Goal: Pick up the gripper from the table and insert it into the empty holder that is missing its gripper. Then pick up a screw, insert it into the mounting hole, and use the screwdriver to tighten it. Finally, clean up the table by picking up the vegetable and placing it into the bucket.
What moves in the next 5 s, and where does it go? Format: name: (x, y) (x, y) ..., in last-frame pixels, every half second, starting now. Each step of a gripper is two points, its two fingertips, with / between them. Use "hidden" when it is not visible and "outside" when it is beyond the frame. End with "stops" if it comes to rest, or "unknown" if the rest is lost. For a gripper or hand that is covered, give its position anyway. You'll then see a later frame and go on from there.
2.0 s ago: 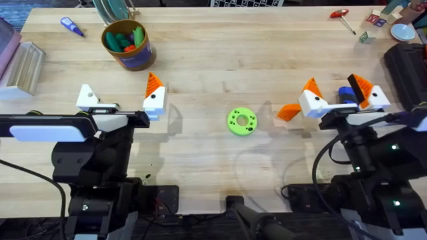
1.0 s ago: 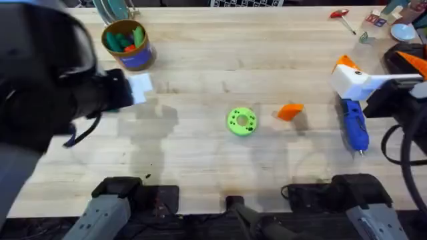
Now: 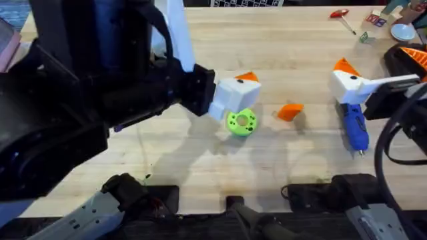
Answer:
left gripper: (179, 47)/(252, 72) (179, 40)/(253, 63) (167, 83)/(227, 107) (171, 89)/(227, 113) (175, 93)/(228, 119) (180, 95)/(233, 125) (188, 97)/(238, 136) stops
right gripper: (344, 58)/(399, 47) (344, 58)/(399, 47) (344, 58)/(399, 47) (344, 58)/(399, 47) (344, 58)/(399, 47) (343, 58)/(398, 47) (325, 83)/(372, 76) (298, 107)/(337, 95) (285, 116)/(320, 102) (284, 117)/(305, 105) (287, 109)/(293, 102)

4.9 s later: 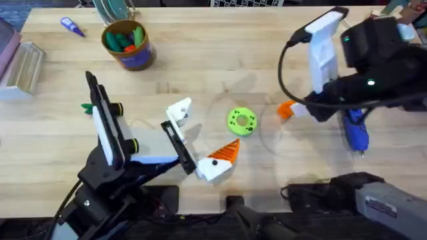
orange gripper finger: (290, 109) (276, 87) (241, 93) (211, 103) (205, 109) (199, 106) (194, 106) (185, 102) stops
left gripper: (190, 98)/(239, 139) (190, 98)/(239, 139) (190, 98)/(239, 139) (190, 98)/(239, 139) (189, 97)/(238, 137) (187, 97)/(237, 135) (185, 96)/(236, 132) (176, 93)/(230, 122) stops
right gripper: (288, 113)/(295, 107) (281, 91)/(287, 81) (248, 92)/(252, 99) (219, 99)/(223, 107) (213, 103)/(218, 112) (206, 101)/(211, 110) (200, 102)/(204, 111) (187, 96)/(192, 106) (185, 95)/(190, 105) stops

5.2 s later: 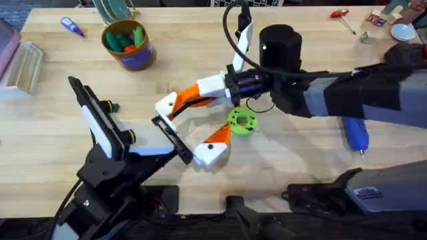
orange gripper finger: (185, 101) (189, 103) (195, 110) stops
left gripper: (175, 92)/(230, 122) (179, 93)/(232, 125) (216, 105)/(239, 139) stops
right gripper: (185, 94)/(190, 105) (187, 97)/(193, 107) (181, 107)/(189, 116) (212, 61)/(219, 77) (237, 32)/(245, 51) (238, 66)/(253, 78) (240, 100)/(261, 105) (241, 127)/(267, 127) (242, 128)/(263, 128) (243, 129)/(259, 129) (243, 128)/(258, 128)

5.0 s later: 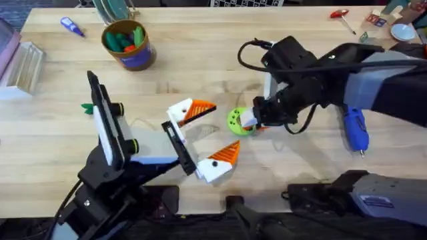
small black screw: (250, 129) hidden hidden hidden hidden hidden hidden (184, 110) (184, 110) (184, 110) (186, 113)
right gripper: (243, 128)/(258, 128) (248, 129)/(253, 129) (253, 104)/(257, 103) (220, 84)/(224, 82) (192, 97)/(196, 96) (183, 111)/(187, 110) (183, 112)/(187, 111) (182, 110)/(186, 109) (181, 110)/(186, 109) (175, 112)/(194, 106) (192, 119)/(220, 108)

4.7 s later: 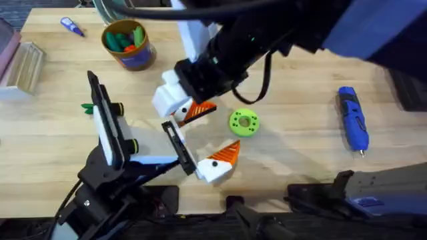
orange gripper finger: (197, 110) (202, 115) (206, 120) (210, 125) stops
small black screw: (184, 110) (187, 116) (191, 122) (194, 127) stops
blue electric screwdriver: (354, 120) (354, 120) (354, 120) (354, 120) (354, 120) (354, 120) (354, 120) (354, 120) (355, 117) (360, 99) (364, 54)
left gripper: (216, 106)/(240, 140) (220, 111)/(236, 134) (223, 116)/(232, 128) (227, 121)/(228, 123) stops
right gripper: (171, 113)/(199, 104) (207, 124)/(233, 110) (242, 134)/(267, 117) (278, 144)/(301, 123) (294, 107)/(332, 105) (328, 96)/(368, 97) (342, 98)/(379, 97) (340, 103)/(369, 102) (340, 105)/(362, 104) (348, 85)/(369, 87) (355, 37)/(378, 34)

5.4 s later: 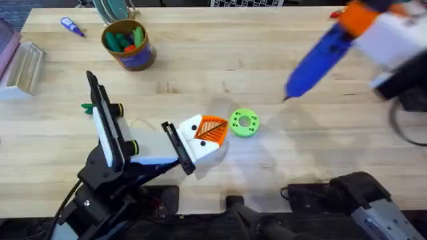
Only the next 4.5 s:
blue electric screwdriver: (336, 44) (263, 51) (205, 57) (202, 58) (198, 59) (201, 53) (203, 52) (202, 56) (202, 60) (202, 62)
right gripper: (340, 19)/(367, 5) (255, 41)/(282, 18) (187, 60)/(214, 29) (184, 64)/(211, 33) (179, 64)/(208, 33) (182, 58)/(211, 27) (183, 57)/(212, 26) (183, 61)/(211, 30) (183, 65)/(211, 34) (184, 67)/(211, 36)

